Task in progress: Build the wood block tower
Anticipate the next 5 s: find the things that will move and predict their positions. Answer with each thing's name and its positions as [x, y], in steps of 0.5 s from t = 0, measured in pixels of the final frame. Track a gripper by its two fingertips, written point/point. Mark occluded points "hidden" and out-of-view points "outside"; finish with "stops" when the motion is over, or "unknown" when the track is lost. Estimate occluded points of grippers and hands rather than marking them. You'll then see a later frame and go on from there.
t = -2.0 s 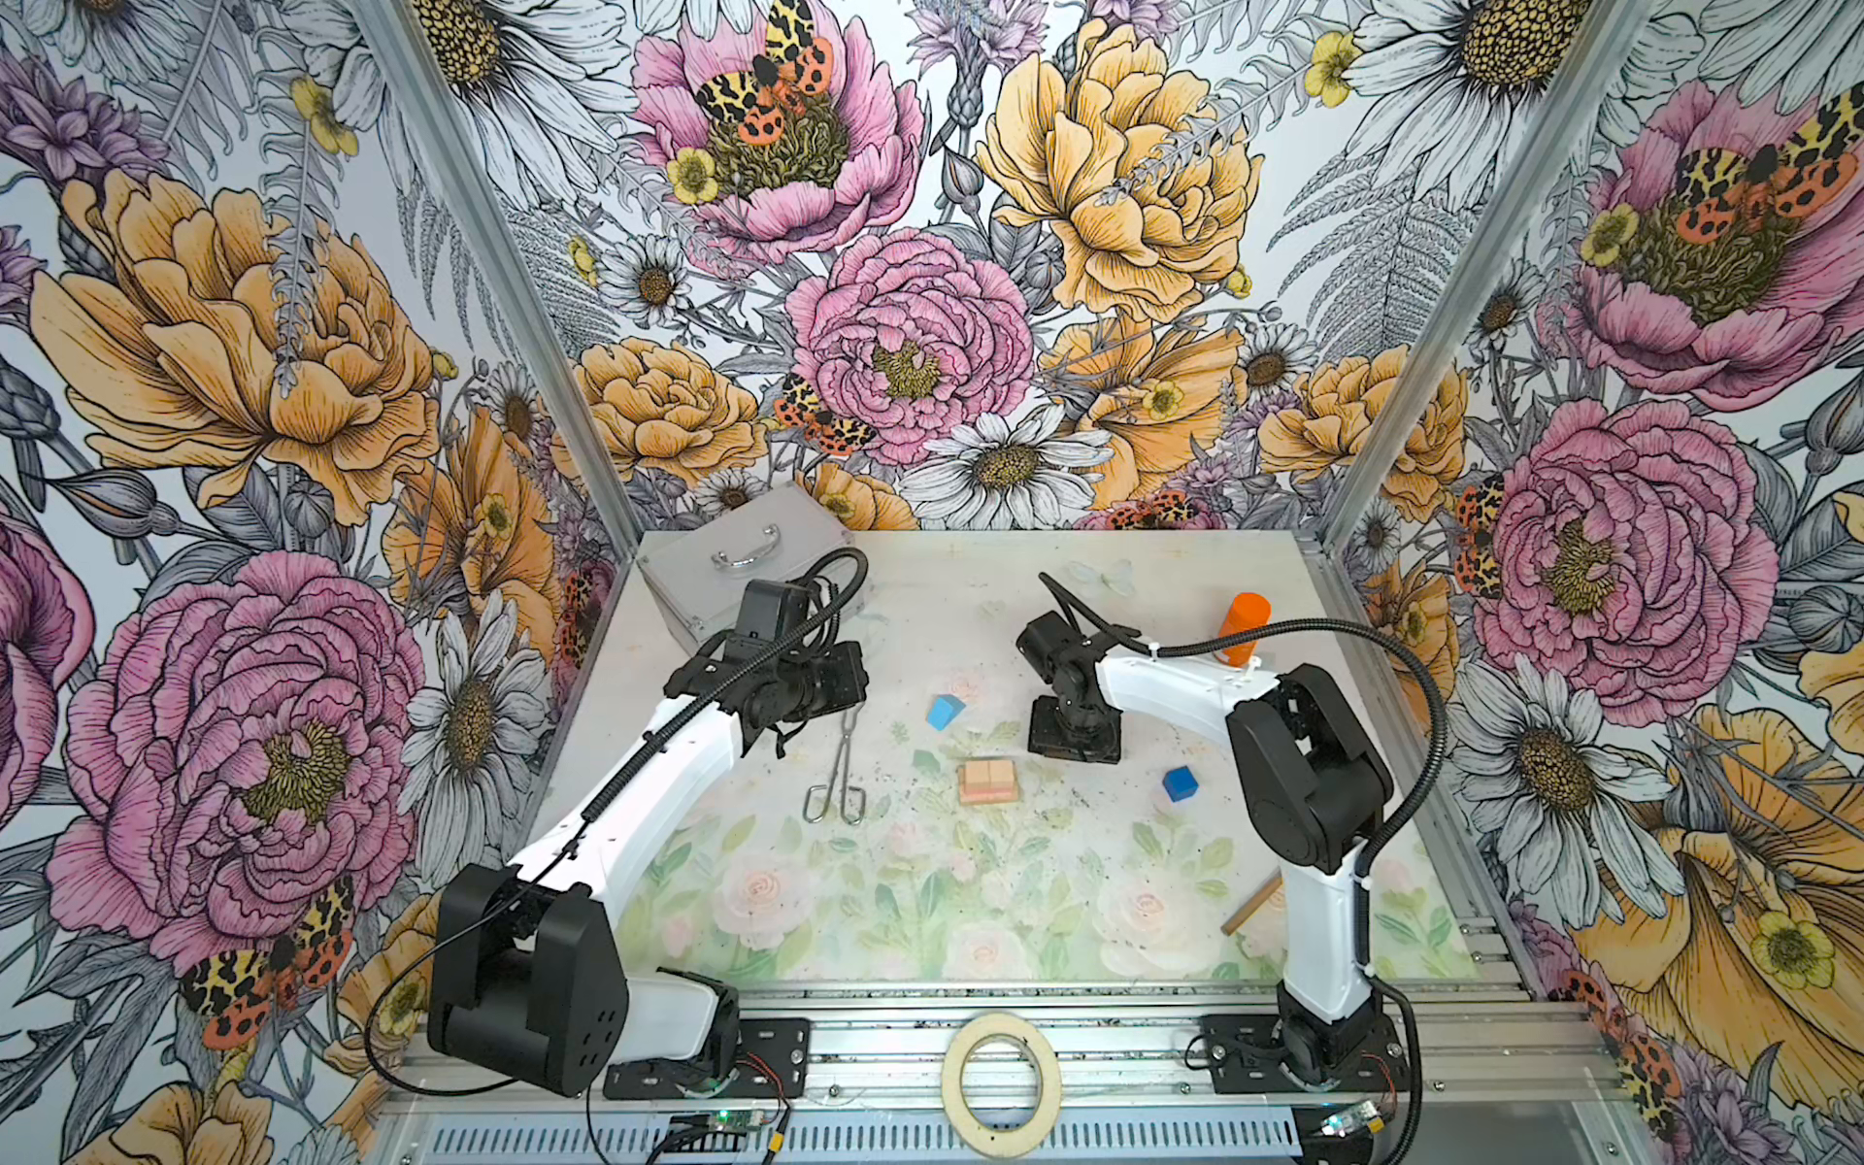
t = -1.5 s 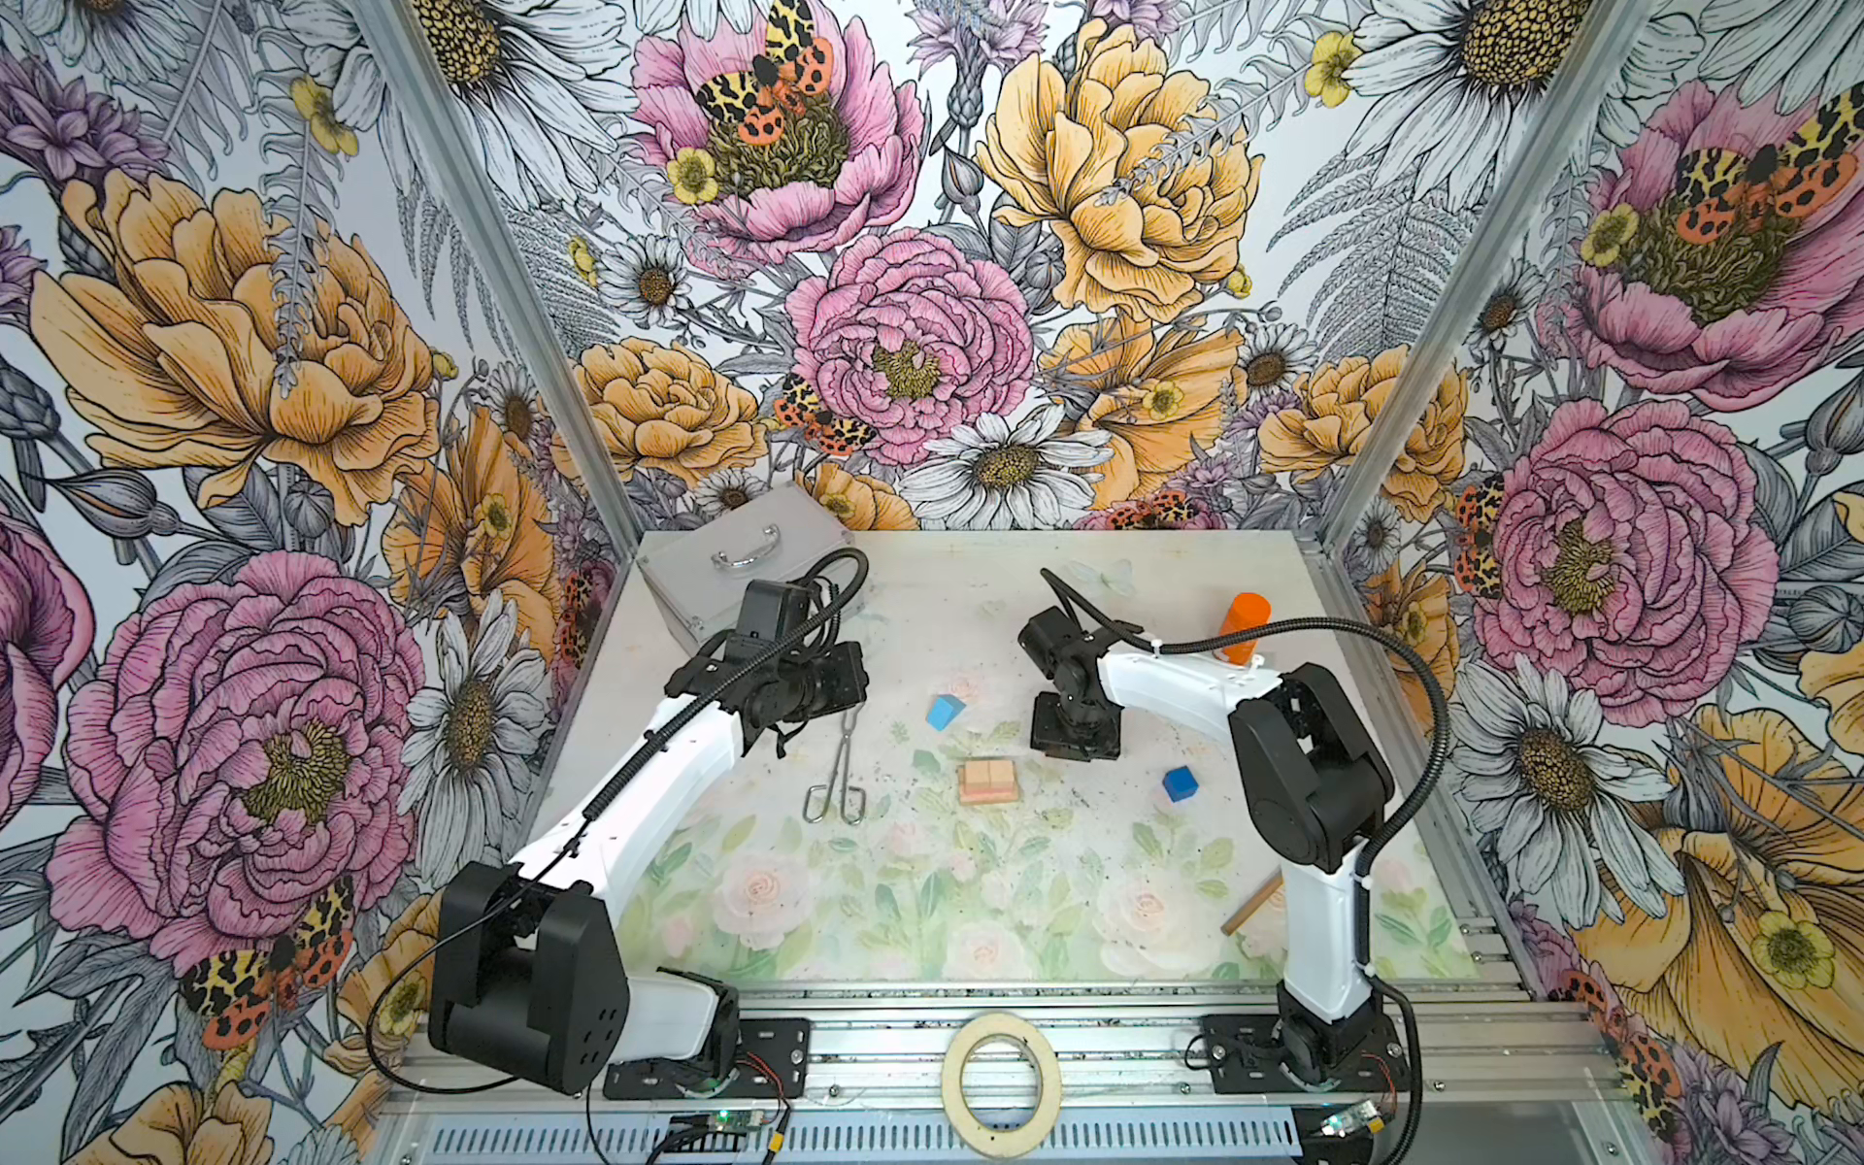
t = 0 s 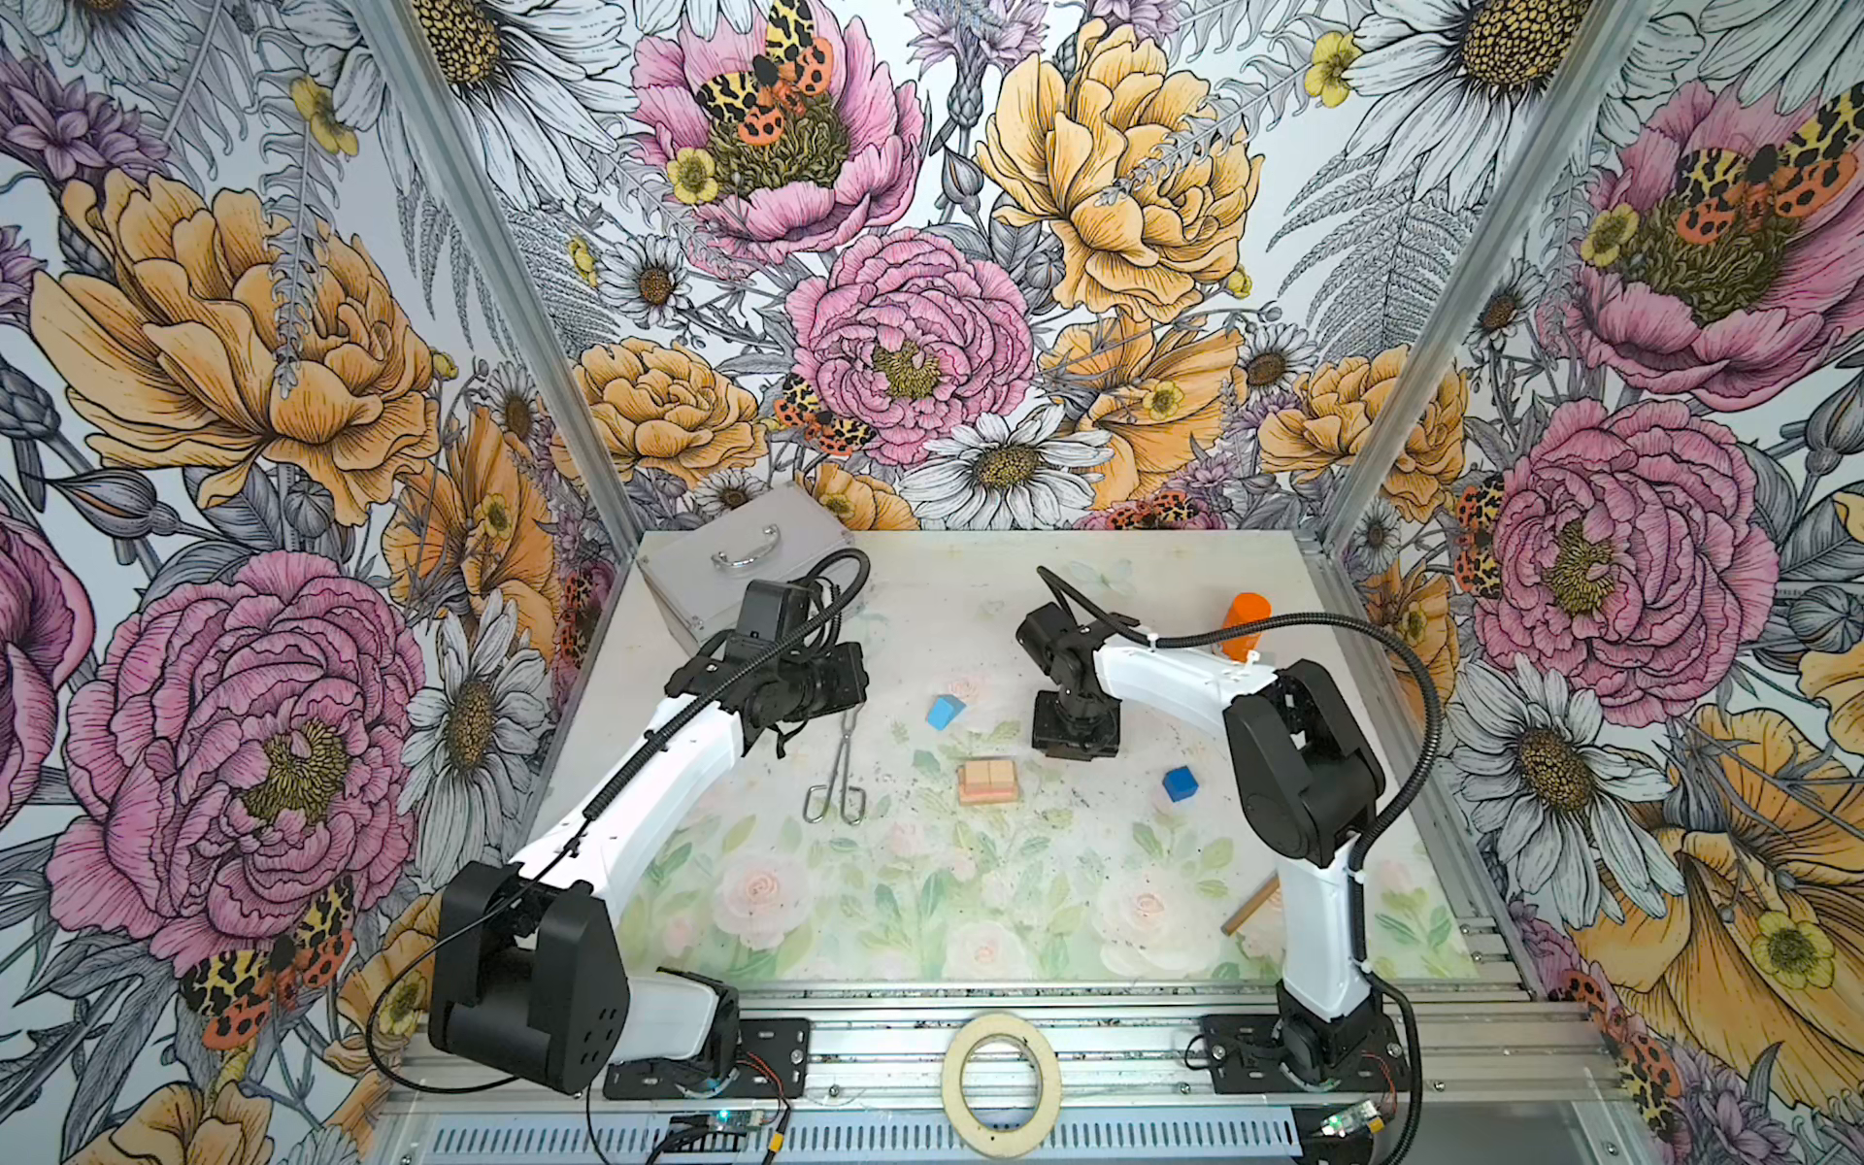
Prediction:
dark brown block: [1072, 743] [1059, 730] [1029, 739] [995, 759] stops
robot's right gripper: [1050, 746]/[1093, 751] [1048, 726]/[1092, 730] [997, 752]/[1044, 751] [976, 761]/[1023, 759] stops

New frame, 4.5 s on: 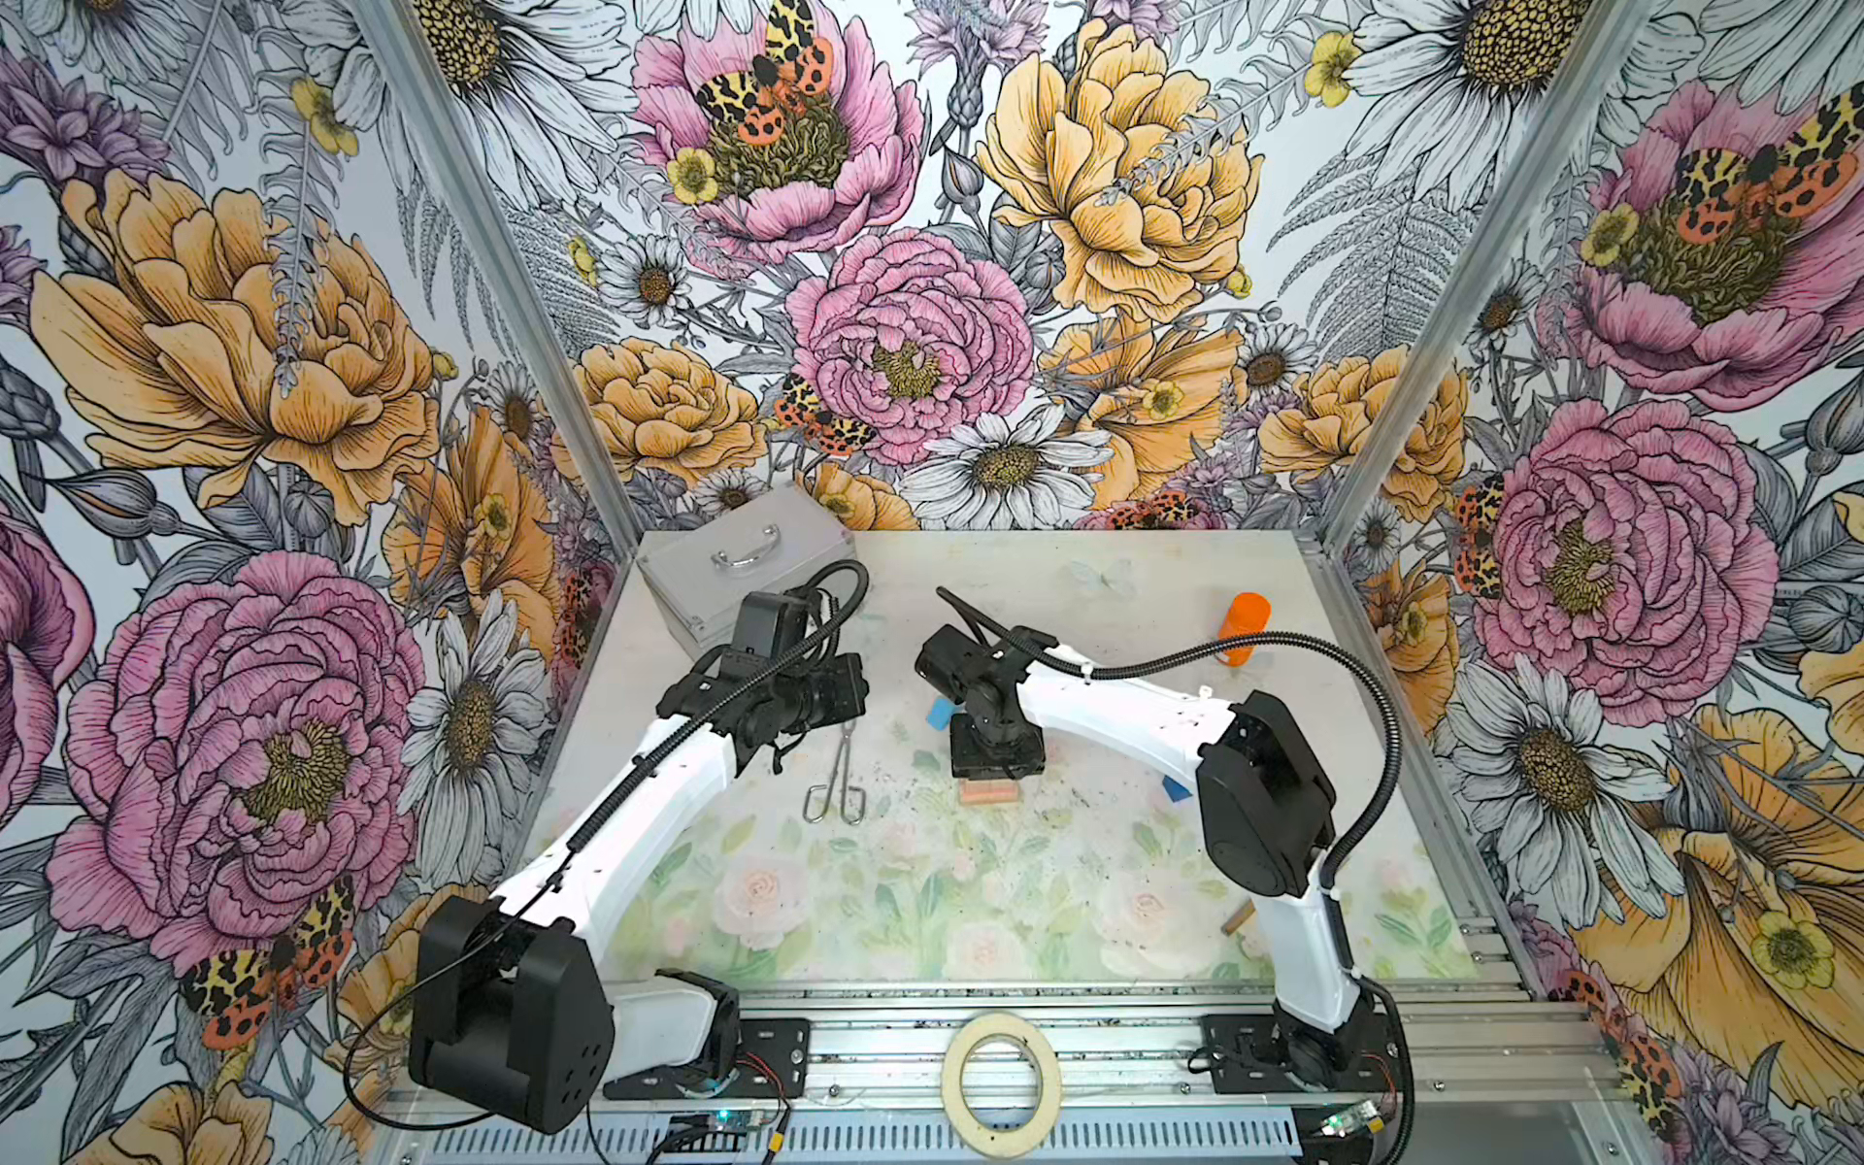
robot's right gripper: [972, 768]/[1017, 765] [972, 768]/[1017, 765] [972, 768]/[1017, 765] [970, 768]/[1019, 765] [966, 765]/[1017, 762] [966, 765]/[1017, 763] [973, 755]/[1029, 754] [1082, 718]/[1136, 727] [1174, 765]/[1226, 787] [1175, 776]/[1223, 804] [1165, 770]/[1210, 801]

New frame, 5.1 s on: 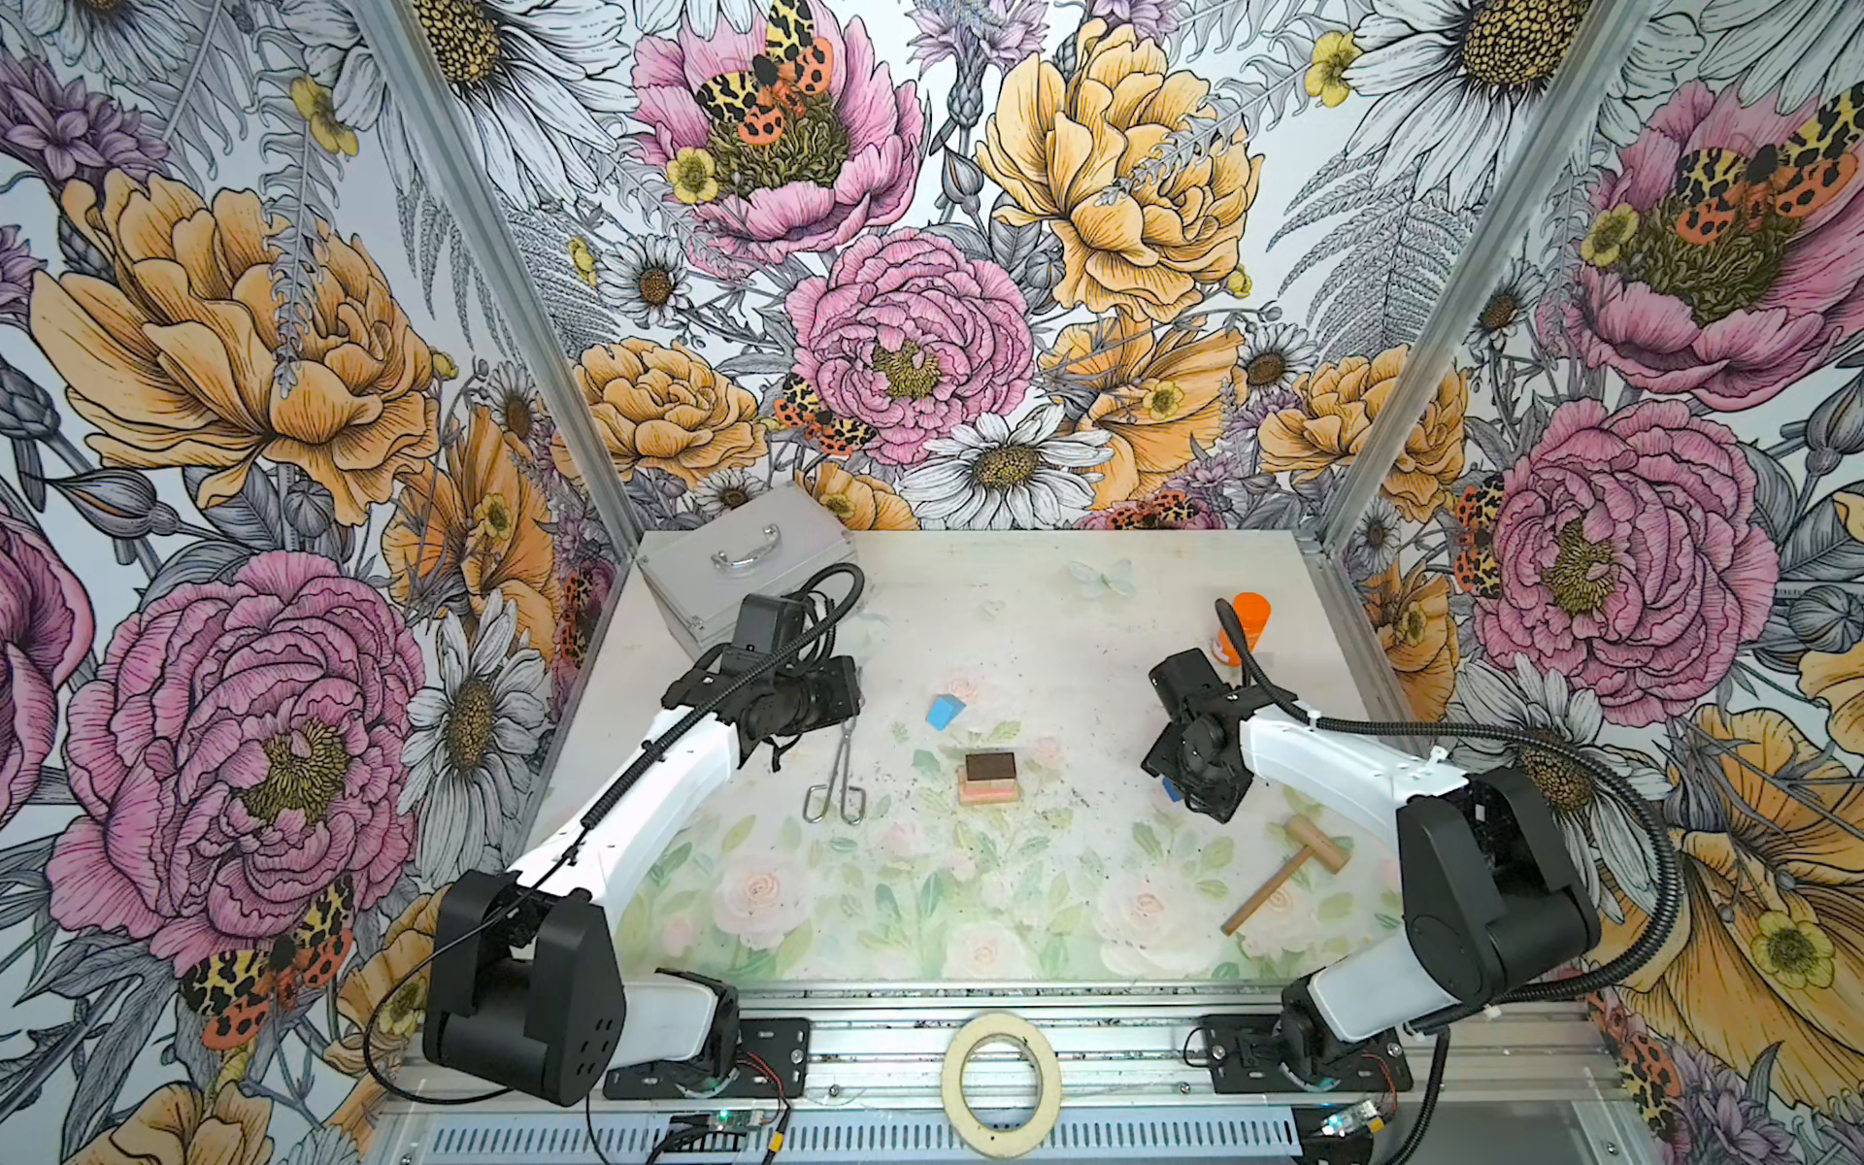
dark blue cube: [1180, 783] [1177, 783] [1162, 775] [1139, 772] [1100, 769] [1094, 769] [1092, 769] hidden [1092, 769] stops
robot's right gripper: [1164, 771]/[1210, 802] [1163, 767]/[1195, 789] [1153, 764]/[1179, 778] [1126, 764]/[1153, 768] [1086, 763]/[1112, 759] [1067, 769]/[1110, 760] [1091, 728]/[1134, 739] [1076, 766]/[1122, 779] stops

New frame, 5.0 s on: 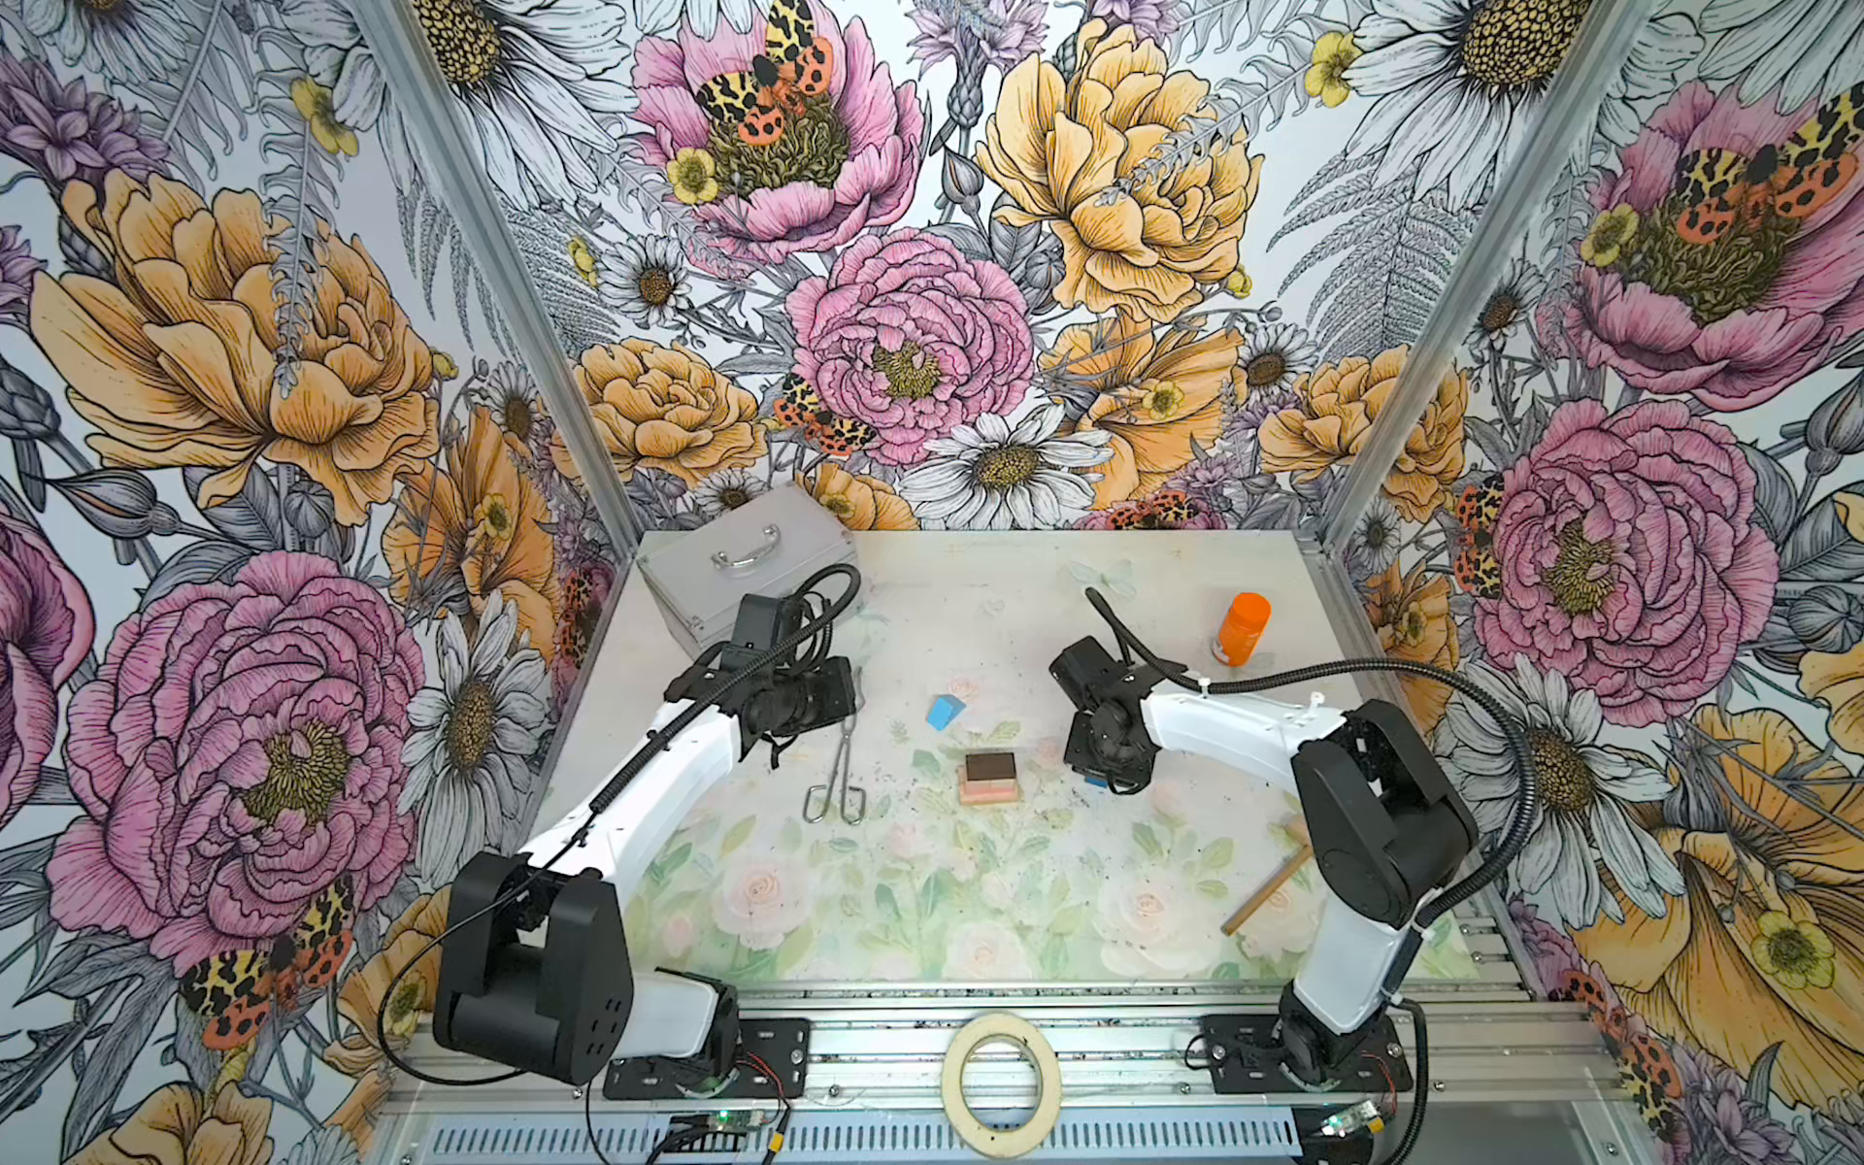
dark blue cube: [1092, 769] [1092, 769] [1060, 722] [990, 754] stops
robot's right gripper: [1089, 765]/[1110, 771] [1084, 762]/[1106, 767] [1048, 717]/[1072, 718] [979, 751]/[1002, 747] stops

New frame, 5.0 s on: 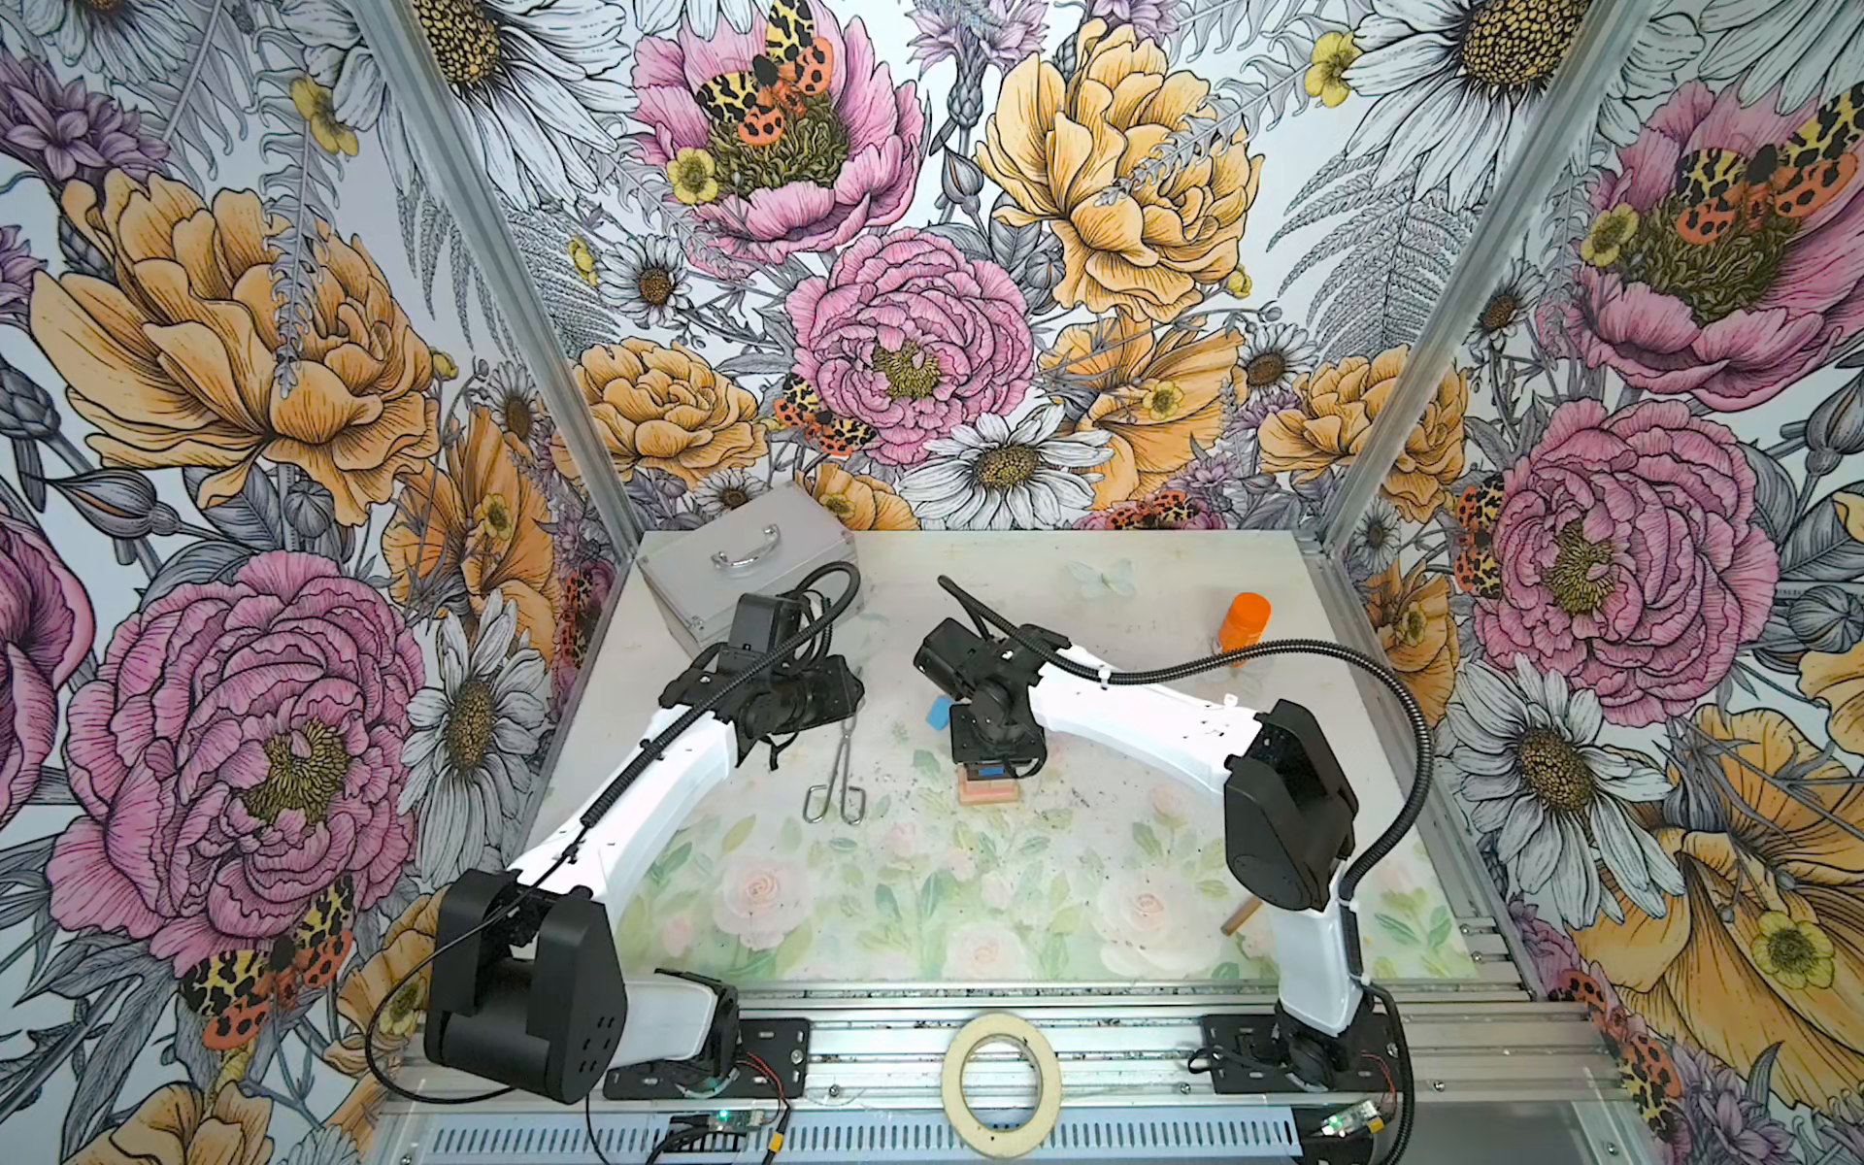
robot's left gripper: [843, 695]/[862, 690] [843, 695]/[862, 690] [843, 695]/[862, 690] [843, 695]/[862, 690] [843, 695]/[862, 690] [843, 695]/[862, 690] [843, 695]/[862, 690] [843, 695]/[862, 690] [873, 711]/[890, 707] [901, 738]/[917, 735] [907, 745]/[923, 743]
robot's right gripper: [981, 753]/[1004, 751] [980, 753]/[1003, 751] [980, 754]/[1003, 753] [978, 754]/[1004, 753] [978, 756]/[1009, 754] [981, 756]/[1011, 754] [978, 756]/[1013, 754] [977, 729]/[1022, 729] [1097, 721]/[1097, 721] [1046, 738]/[1046, 739] [1026, 745]/[1026, 745]

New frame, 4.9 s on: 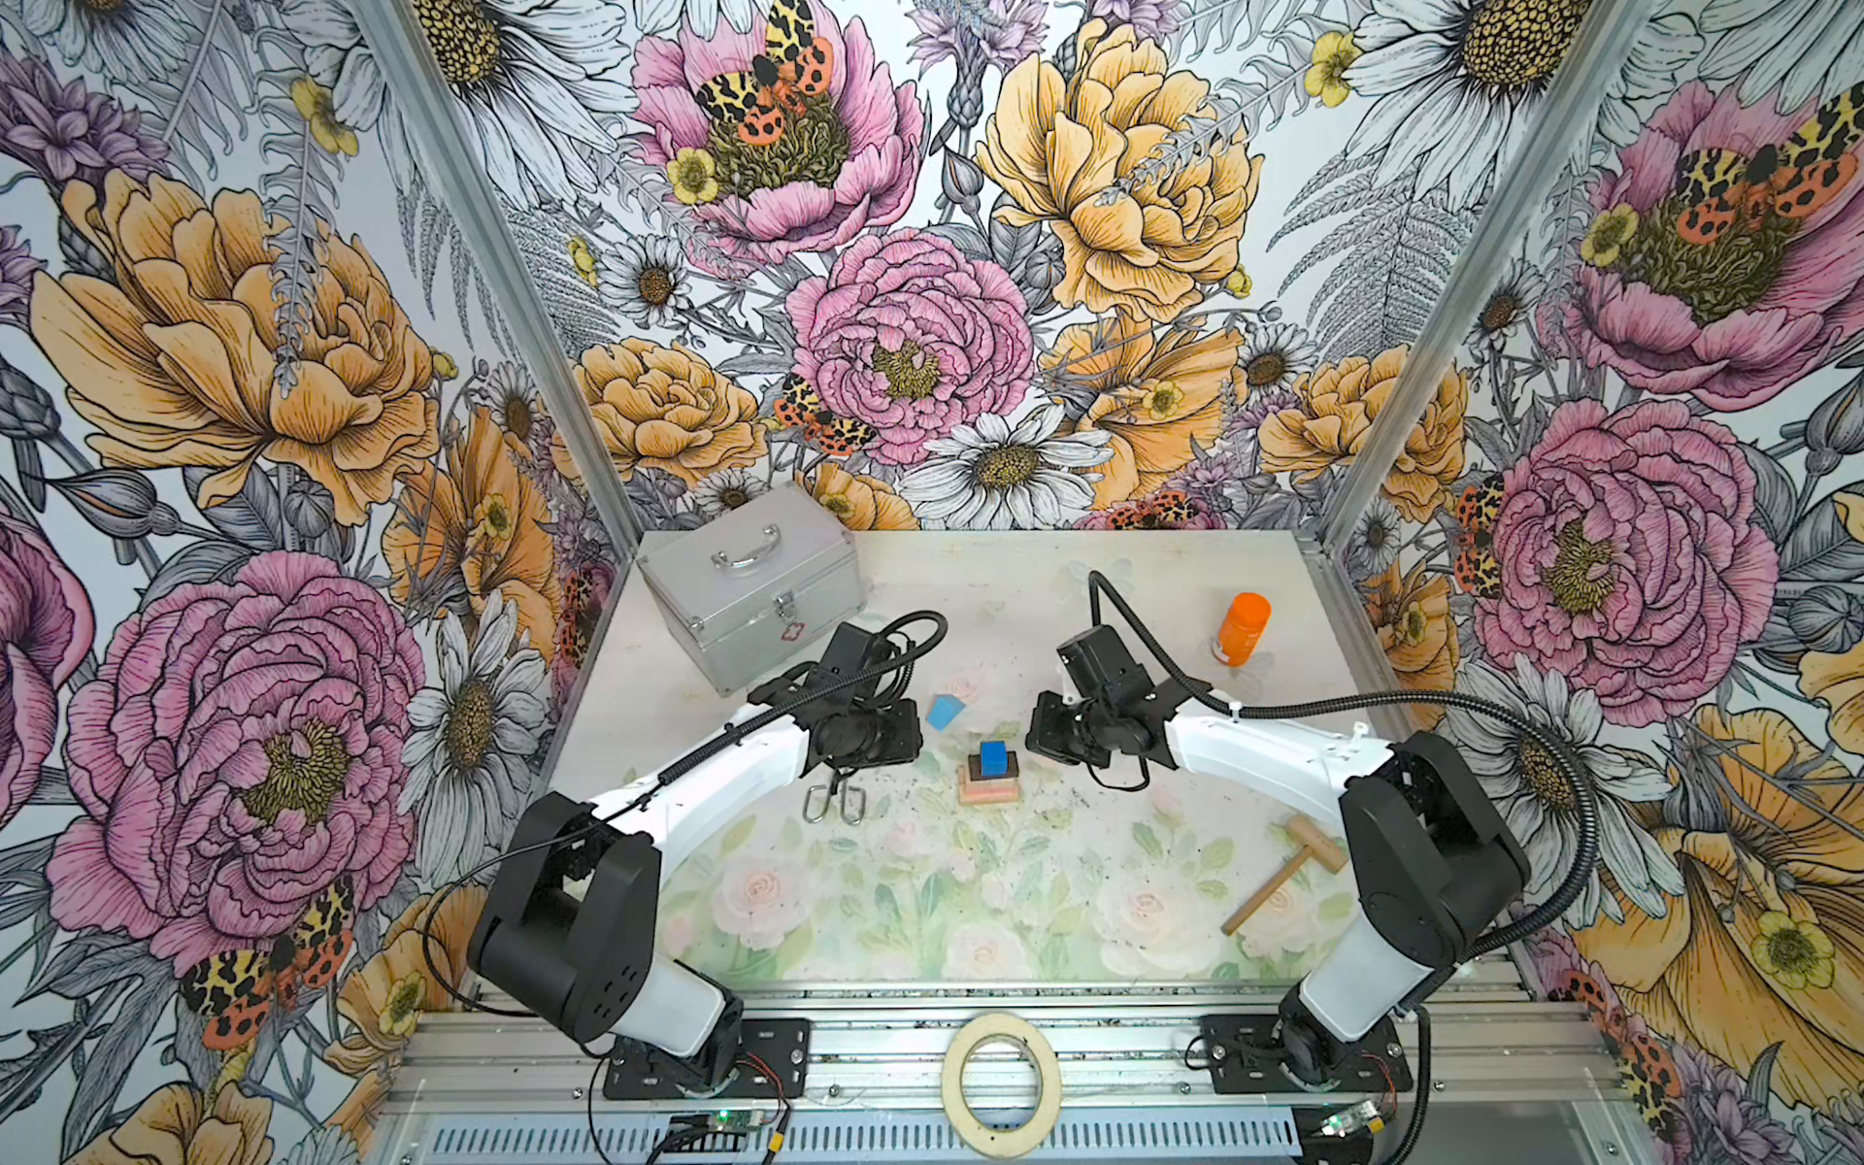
robot's left gripper: [906, 744]/[921, 742] [907, 744]/[923, 742] [908, 742]/[924, 740] [908, 743]/[924, 741] [908, 745]/[924, 743] [907, 746]/[923, 744] [907, 746]/[923, 744] [921, 744]/[937, 743] [948, 744]/[959, 743] [964, 752]/[966, 752] [971, 756]/[971, 756]

